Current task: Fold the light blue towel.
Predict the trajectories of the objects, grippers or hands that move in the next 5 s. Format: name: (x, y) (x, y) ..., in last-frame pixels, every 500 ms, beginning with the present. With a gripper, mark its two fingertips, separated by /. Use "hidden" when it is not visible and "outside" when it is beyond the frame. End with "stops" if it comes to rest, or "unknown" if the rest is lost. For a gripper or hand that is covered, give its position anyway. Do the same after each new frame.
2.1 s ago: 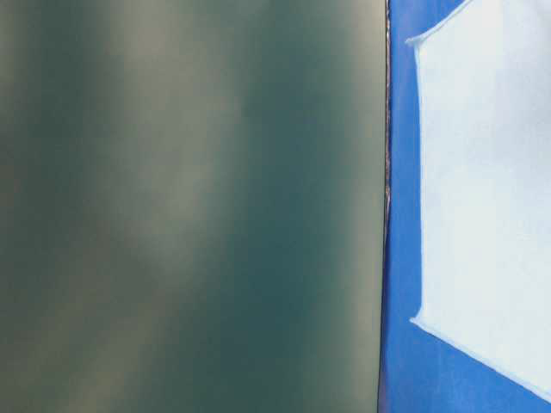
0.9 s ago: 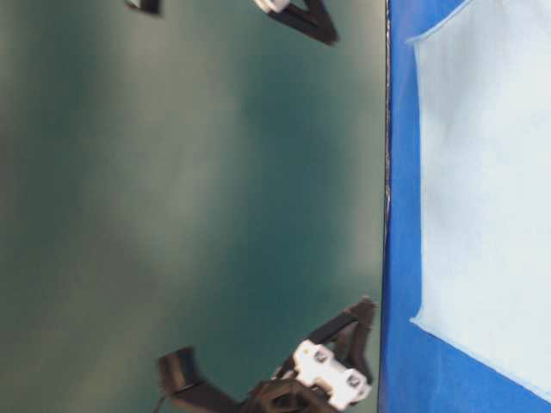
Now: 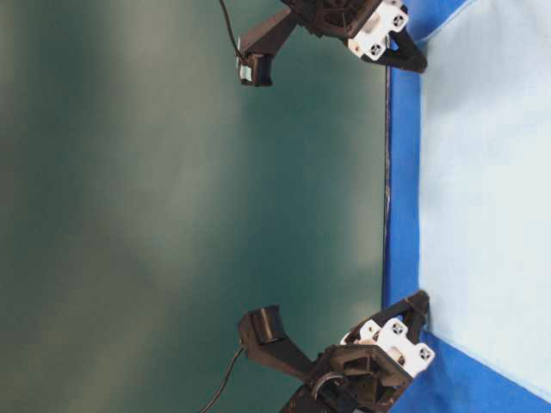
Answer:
light blue towel: (499, 185) (498, 185) (495, 185) (505, 186) (520, 186) (526, 185) (527, 185) (527, 185) (527, 185) (527, 185) (522, 183)
left gripper: (422, 291)/(428, 296) (420, 295)/(426, 299) (413, 294)/(419, 299) (460, 319)/(467, 326) (528, 354)/(531, 363) (546, 355)/(549, 363) (501, 335)/(527, 352) (441, 319)/(484, 342) (401, 312)/(437, 324) (459, 315)/(481, 324) (483, 319)/(489, 326)
right gripper: (422, 71)/(426, 65) (415, 66)/(419, 61) (406, 58)/(411, 52) (434, 26)/(440, 20) outside outside outside outside (433, 6)/(457, 0) (467, 13)/(484, 9) (481, 18)/(487, 11)

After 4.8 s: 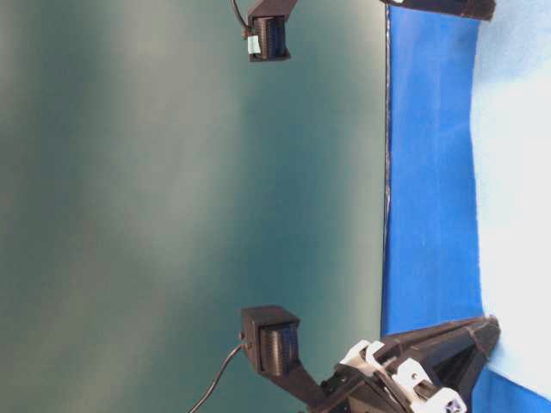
light blue towel: (526, 184) (517, 181) (436, 172) (382, 172) (374, 163) (375, 152) (388, 89) (405, 13) (475, 47) (506, 104) (508, 139)
left gripper: (492, 318)/(498, 325) (470, 320)/(475, 327) (345, 313)/(351, 321) (288, 318)/(294, 326) (267, 238)/(274, 247) (249, 135)/(259, 146) (276, 63)/(287, 70) (315, 0)/(326, 0) (425, 40)/(434, 47) (489, 116)/(500, 127) (487, 184)/(516, 201)
right gripper: (488, 19)/(494, 12) (469, 16)/(475, 9) (349, 4)/(355, 2) (286, 3)/(292, 0) (267, 66)/(273, 62) (254, 144)/(259, 140) outside outside (337, 155)/(343, 150) (335, 177)/(341, 171) (335, 185)/(342, 179)

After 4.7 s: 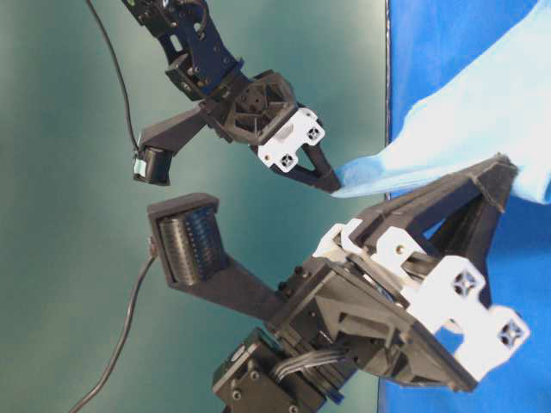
light blue towel: (508, 133) (508, 143) (508, 151) (508, 151) (508, 151) (508, 151) (508, 151) (508, 151) (508, 150) (506, 148) (496, 149)
left gripper: (503, 157)/(515, 169) (477, 203)/(517, 223) (428, 249)/(483, 275) (307, 302)/(336, 320) (260, 358)/(283, 370) (269, 367)/(290, 379) (315, 287)/(326, 295) (375, 234)/(382, 239) (407, 222)/(413, 228) (410, 220)/(416, 226) (392, 221)/(397, 226)
right gripper: (333, 192)/(340, 186) (337, 181)/(344, 175) (330, 162)/(337, 156) (285, 101)/(293, 96) (268, 11)/(276, 6) outside (333, 57)/(340, 51) (377, 103)/(384, 97) (415, 118)/(421, 112) (412, 119)/(416, 113) (400, 112)/(405, 106)

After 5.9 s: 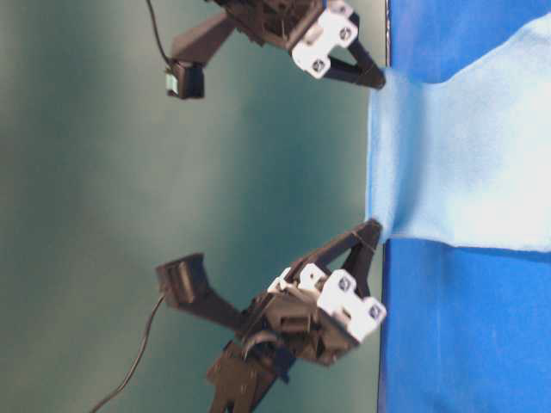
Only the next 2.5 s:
light blue towel: (480, 150) (489, 148) (499, 146) (506, 145) stops
left gripper: (373, 220)/(381, 226) (416, 228)/(431, 235) (460, 236)/(483, 243) (482, 243)/(511, 251) (387, 243)/(425, 255) (262, 310)/(289, 338)
right gripper: (380, 89)/(385, 82) (423, 74)/(432, 67) (467, 60)/(480, 52) (493, 45)/(511, 36) (429, 31)/(451, 22) outside

